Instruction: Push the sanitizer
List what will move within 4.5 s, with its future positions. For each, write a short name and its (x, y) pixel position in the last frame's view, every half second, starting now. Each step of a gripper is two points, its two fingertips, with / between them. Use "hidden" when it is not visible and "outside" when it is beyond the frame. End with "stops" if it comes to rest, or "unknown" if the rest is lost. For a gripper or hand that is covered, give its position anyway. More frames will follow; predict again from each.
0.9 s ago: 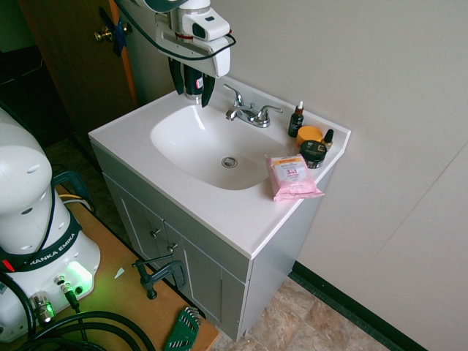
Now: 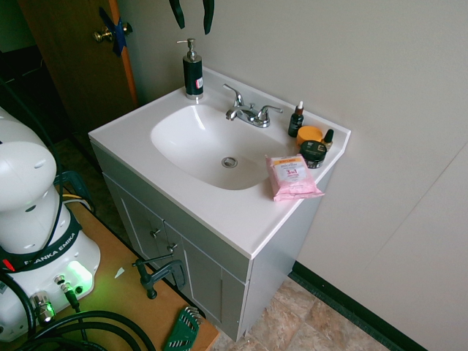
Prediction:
gripper: (209, 31)/(185, 25) (208, 17)/(185, 12) (197, 20)/(186, 18) (192, 29)/(189, 28) (191, 34)/(191, 34) (190, 37)/(190, 37) (190, 32)/(190, 32) (206, 22)/(205, 22) (197, 67)/(188, 63) unknown

